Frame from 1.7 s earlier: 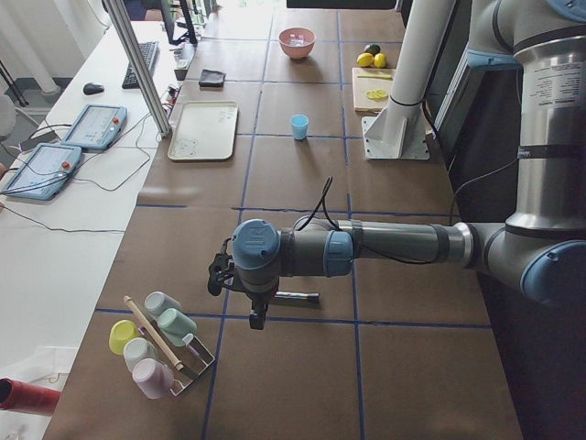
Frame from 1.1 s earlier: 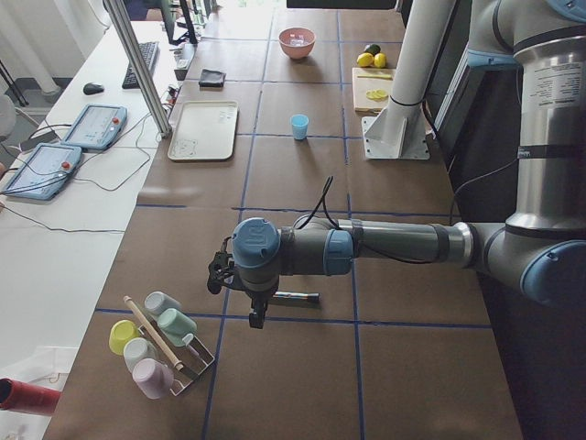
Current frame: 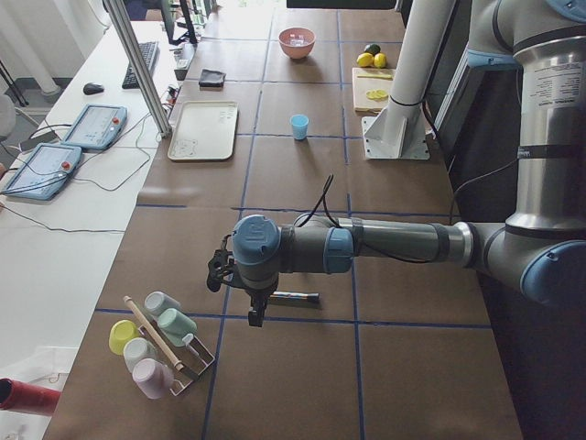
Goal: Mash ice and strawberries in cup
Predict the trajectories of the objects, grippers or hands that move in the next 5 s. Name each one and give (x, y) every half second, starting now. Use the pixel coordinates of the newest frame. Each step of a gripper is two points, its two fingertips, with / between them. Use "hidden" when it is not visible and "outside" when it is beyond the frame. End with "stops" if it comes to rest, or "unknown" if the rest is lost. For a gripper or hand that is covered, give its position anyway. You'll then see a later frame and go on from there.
clear ice cube: (293, 41) (293, 41) (293, 41) (293, 41) (293, 41) (293, 41) (293, 41) (293, 41) (293, 38) (292, 32) (292, 25)
robot's right gripper: (291, 1)/outside (289, 1)/outside (286, 6)/outside (288, 22)/(289, 15) (291, 33)/(292, 25) (292, 37)/(293, 30) (294, 39)/(294, 33) (295, 41)/(295, 34) (295, 41)/(296, 35) (295, 40)/(295, 37) (294, 26)/(294, 24)

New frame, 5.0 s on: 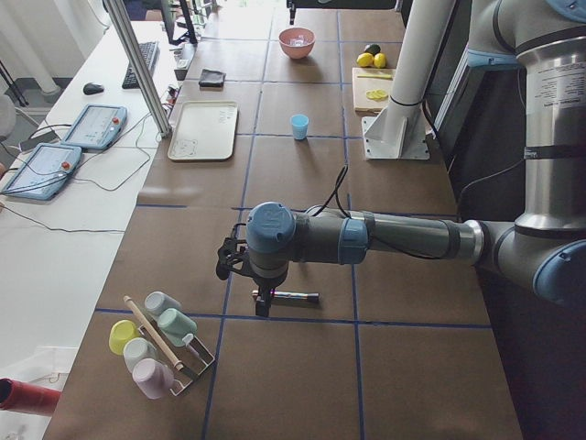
clear ice cube: (292, 25) (282, 44) (274, 65) (289, 96) (293, 105) (296, 111) (299, 117) hidden hidden hidden hidden
robot's right gripper: (294, 26)/(294, 24) (279, 28)/(279, 26) (274, 65)/(275, 63) (289, 97)/(289, 94) (296, 111)/(296, 108) (297, 117)/(297, 114) (298, 118)/(297, 115) (298, 119)/(298, 113) (298, 118)/(297, 106) (286, 95)/(288, 83) (288, 62)/(290, 52)

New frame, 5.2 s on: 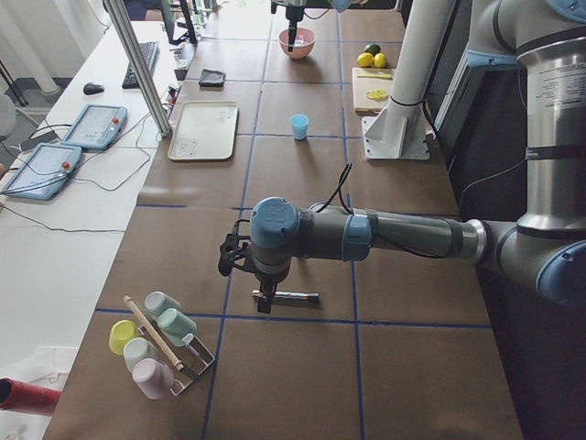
robot's right gripper: (290, 53)/(291, 43) (297, 31)/(296, 22) (302, 30)/(302, 21) (305, 32)/(304, 24) (306, 33)/(304, 26) (304, 36)/(303, 30) (302, 37)/(301, 31) stops

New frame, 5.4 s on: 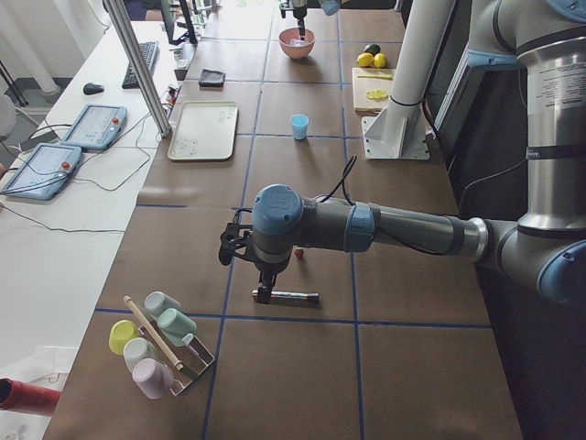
clear ice cube: (302, 41) (304, 37) (306, 32) (302, 44) (295, 60) (289, 77) (291, 92) (294, 106) (297, 118) hidden hidden
robot's right gripper: (304, 41)/(303, 36) (304, 41)/(304, 38) (307, 35)/(306, 33) (303, 24)/(303, 22) (287, 38)/(287, 36) (289, 78)/(289, 76) (292, 113)/(293, 110) (295, 118)/(296, 115) (297, 119)/(298, 115) stops

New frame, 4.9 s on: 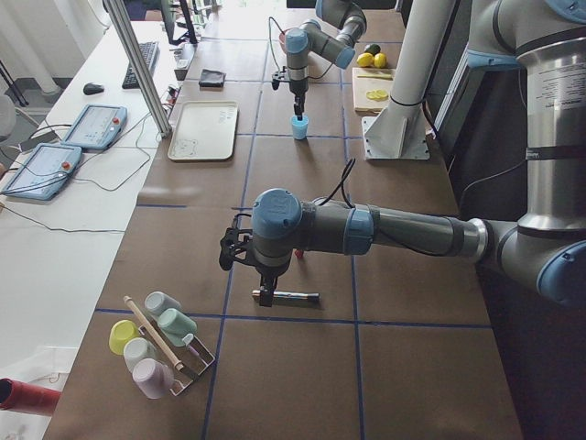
robot's left gripper: (268, 299)/(273, 264) (267, 298)/(273, 264) (267, 298)/(272, 263) (266, 294)/(271, 260) (265, 291)/(271, 257) stops
robot's right gripper: (300, 120)/(301, 114) (300, 120)/(302, 108) (297, 95)/(300, 84) (293, 45)/(296, 38) (297, 17)/(297, 9) (300, 17)/(299, 10) (300, 25)/(301, 18) (301, 33)/(302, 25) (302, 38)/(303, 31) (302, 44)/(303, 37) (302, 45)/(303, 38)

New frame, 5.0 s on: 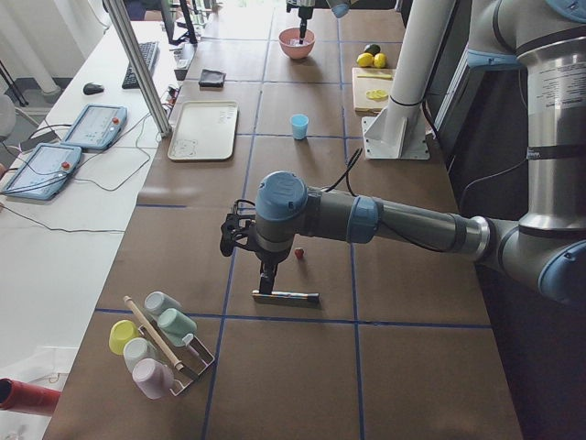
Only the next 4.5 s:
clear ice cube: (299, 43) (299, 43) (299, 43) (299, 43) (299, 43) (298, 42) (296, 36) (296, 46) (295, 66) (295, 86)
robot's right gripper: (302, 45)/(303, 39) (302, 44)/(302, 38) (301, 45)/(300, 39) (299, 46)/(299, 41) (299, 47)/(299, 42) (299, 46)/(299, 43) (298, 37)/(298, 35) (289, 37)/(289, 36) (278, 49)/(278, 46) (291, 82)/(292, 79)

